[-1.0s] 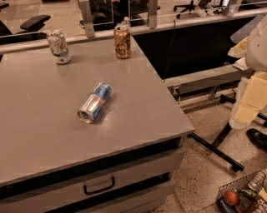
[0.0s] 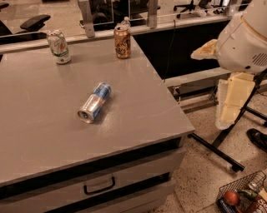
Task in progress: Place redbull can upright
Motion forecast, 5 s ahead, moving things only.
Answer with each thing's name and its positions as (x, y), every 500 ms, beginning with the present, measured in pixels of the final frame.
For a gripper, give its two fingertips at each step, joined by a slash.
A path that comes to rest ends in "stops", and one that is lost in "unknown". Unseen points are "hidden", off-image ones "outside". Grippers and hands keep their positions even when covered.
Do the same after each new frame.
blue and silver Red Bull can: (95, 102) (95, 102) (95, 102) (95, 102) (95, 102) (95, 102) (95, 102) (95, 102) (95, 102) (93, 100) (89, 83)
robot gripper: (191, 57)/(220, 127) (159, 62)/(205, 127) (142, 64)/(197, 128) (122, 65)/(179, 123) (90, 71)/(156, 114) (77, 79)/(143, 113) (63, 88)/(129, 111) (58, 96)/(118, 112) (68, 104)/(112, 117) (76, 104)/(102, 112) (75, 87)/(95, 94)

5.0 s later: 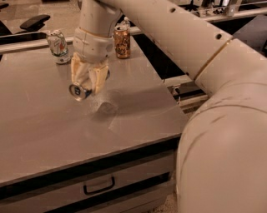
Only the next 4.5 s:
blue and silver Red Bull can: (89, 83) (86, 78) (89, 77) (107, 74) (113, 77) (116, 79) (117, 82) (119, 85) (121, 87) (123, 87)
robot gripper: (75, 87)/(95, 94) (74, 75)/(88, 90) (81, 66)/(86, 88) (101, 61)/(100, 83) (108, 64)/(105, 83) (113, 67)/(106, 83) (116, 71)/(108, 85) (118, 74)/(109, 87) (120, 77)/(110, 90) (123, 70)/(116, 100)

